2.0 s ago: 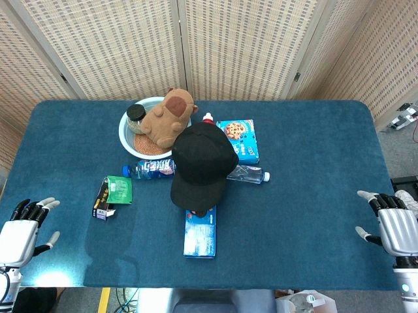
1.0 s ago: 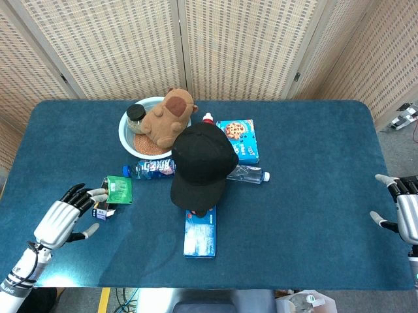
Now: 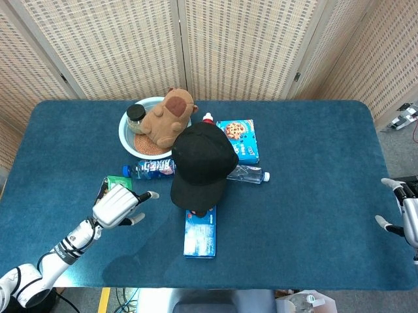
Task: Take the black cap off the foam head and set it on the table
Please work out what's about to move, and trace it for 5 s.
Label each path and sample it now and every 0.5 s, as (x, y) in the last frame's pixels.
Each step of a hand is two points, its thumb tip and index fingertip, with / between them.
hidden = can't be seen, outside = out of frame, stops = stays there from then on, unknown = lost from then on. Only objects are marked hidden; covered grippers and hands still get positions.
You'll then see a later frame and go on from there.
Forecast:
black baseball cap: (202, 166) (202, 166) (202, 166) (203, 165) (205, 165) (205, 164) (204, 163) (203, 159) (203, 155) (204, 150) (202, 140)
left hand: (144, 215)/(158, 196) (160, 214)/(175, 193) (172, 211)/(185, 192) (182, 209)/(192, 192) (190, 209)/(199, 191) (190, 209)/(198, 192) (188, 205)/(190, 196) (186, 201)/(187, 192) (184, 194)/(181, 187) (183, 184)/(177, 179) (185, 169)/(176, 165)
right hand: (376, 217)/(382, 180) (377, 219)/(383, 182) (377, 220)/(383, 184) (379, 220)/(385, 185) (381, 221)/(387, 185) (383, 223)/(390, 187) (385, 223)/(392, 187) stops

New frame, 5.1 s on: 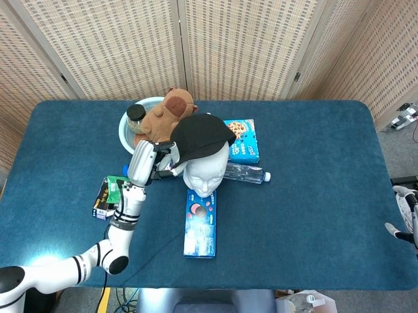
black baseball cap: (202, 138) (203, 116) (185, 94) (148, 81) (118, 87) (101, 105) (89, 120) (93, 142) (99, 162) (98, 165) (98, 166)
left hand: (185, 164)/(176, 161) (188, 139)/(178, 138) (169, 116)/(157, 116) (132, 103)/(120, 104) (105, 112)/(92, 113) (89, 129)/(77, 131) (80, 145)/(68, 147) (86, 167)/(75, 167) (98, 190)/(90, 188) (96, 197)/(90, 193) (85, 202)/(86, 190)
right hand: (385, 224)/(393, 187) (387, 225)/(395, 188) (388, 225)/(396, 189) (384, 224)/(393, 189) (383, 225)/(391, 189) (382, 226)/(389, 190) (381, 227)/(388, 191) (380, 228)/(387, 192) stops

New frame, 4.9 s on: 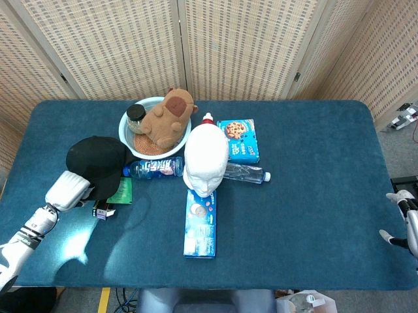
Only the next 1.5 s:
left hand: (88, 202)/(86, 196) (74, 203)/(89, 166) (66, 195)/(69, 151) (48, 210)/(42, 167)
right hand: (380, 230)/(387, 195) (381, 230)/(387, 195) (379, 231)/(385, 195) (370, 230)/(373, 194)

